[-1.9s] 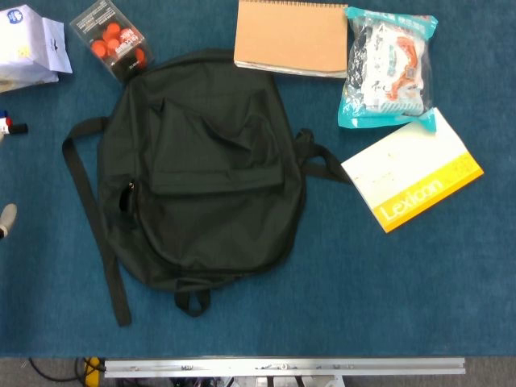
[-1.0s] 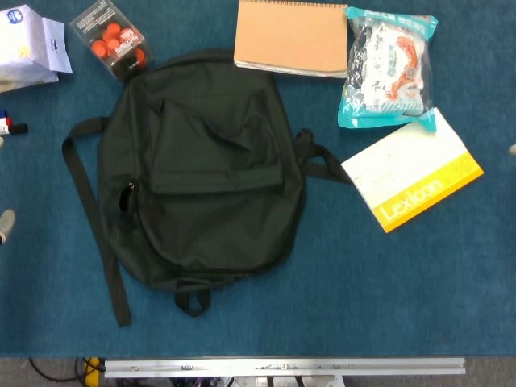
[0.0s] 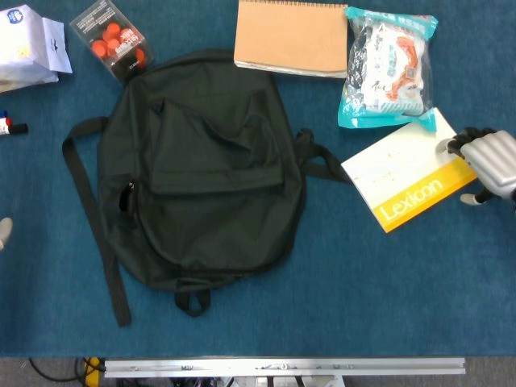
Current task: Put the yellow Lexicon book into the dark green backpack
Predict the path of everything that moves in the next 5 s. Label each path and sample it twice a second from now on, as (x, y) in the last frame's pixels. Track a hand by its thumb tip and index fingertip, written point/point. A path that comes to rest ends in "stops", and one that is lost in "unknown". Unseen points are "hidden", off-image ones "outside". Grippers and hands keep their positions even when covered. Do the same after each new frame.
yellow and white Lexicon book: (412, 170) (412, 170) (412, 170) (412, 170) (411, 167) (401, 155) (382, 132) (377, 127) (379, 123) (385, 134) (392, 137)
left robot hand: (8, 220)/(0, 148) (9, 221)/(0, 150) (11, 223)/(1, 152) (14, 227)/(2, 156) (16, 227)/(5, 155) (19, 226)/(9, 154) (23, 224)/(11, 152) (24, 226)/(12, 153) (25, 224)/(12, 152) (30, 220)/(21, 148) (38, 214)/(34, 142)
right robot hand: (462, 198)/(438, 150) (461, 195)/(437, 149) (461, 191)/(437, 148) (461, 192)/(439, 149) (457, 185)/(439, 145) (450, 174)/(433, 141) (436, 135)/(422, 123) (428, 132)/(420, 125) (427, 127)/(422, 122) (431, 152)/(428, 143) (435, 159)/(434, 150)

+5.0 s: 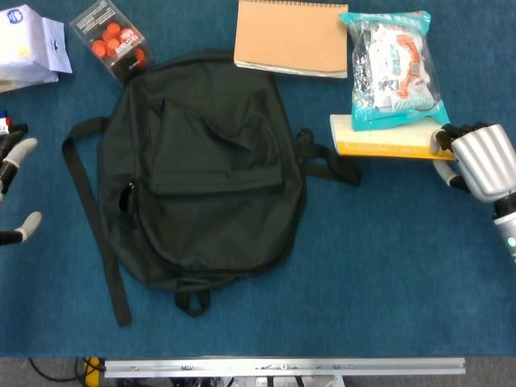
yellow and white Lexicon book: (392, 137) (405, 142) (418, 127) (436, 110) (451, 108) (457, 109) (466, 108) (472, 105) (411, 163) (341, 215) (273, 236)
left robot hand: (38, 214)/(34, 142) (66, 209)/(82, 139) (102, 220)/(134, 160) (133, 238)/(177, 188) (146, 256)/(195, 214) (163, 264)/(209, 220) (194, 260)/(239, 214) (213, 241)/(214, 232) (233, 204)/(228, 189) (238, 168)/(232, 147) (238, 149)/(231, 124)
right robot hand: (435, 159)/(434, 150) (447, 155)/(447, 145) (463, 149)/(462, 138) (482, 138)/(482, 126) (498, 138)/(498, 126) (503, 141)/(503, 128) (512, 142)/(512, 130) (514, 140)/(514, 128) (475, 194)/(474, 180) (412, 233)/(409, 221) (337, 242)/(331, 231)

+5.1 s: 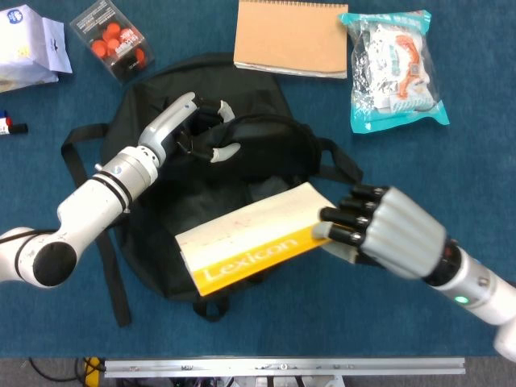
yellow and white Lexicon book: (259, 239) (224, 231) (223, 209) (230, 205) (237, 202) (229, 190) (221, 181) (221, 181) (223, 182) hidden hidden
left robot hand: (238, 146)/(231, 121) (231, 143)/(222, 117) (218, 137)/(208, 107) (208, 139)/(198, 105) (204, 142)/(195, 107) (203, 144)/(193, 108) (201, 144)/(192, 109) (199, 144)/(192, 108) (197, 161)/(204, 113) (184, 179)/(203, 114) (140, 174)/(156, 103)
right robot hand: (321, 243)/(314, 231) (277, 231)/(269, 220) (264, 210)/(257, 201) (264, 215)/(257, 210) (267, 211)/(260, 204) (254, 199)/(246, 192) (245, 191)/(237, 184) (245, 196)/(235, 187) (277, 210)/(263, 199) (342, 205)/(322, 185) (418, 188)/(404, 156)

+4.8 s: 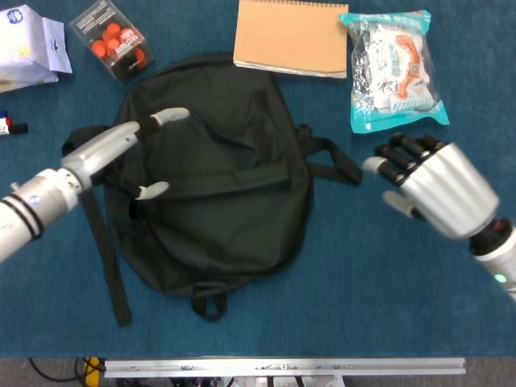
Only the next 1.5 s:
left robot hand: (167, 185)/(187, 113) (100, 158)/(110, 87) (31, 176)/(31, 113) (8, 202)/(3, 133)
right robot hand: (385, 195)/(364, 165) (468, 176)/(463, 141) outside outside

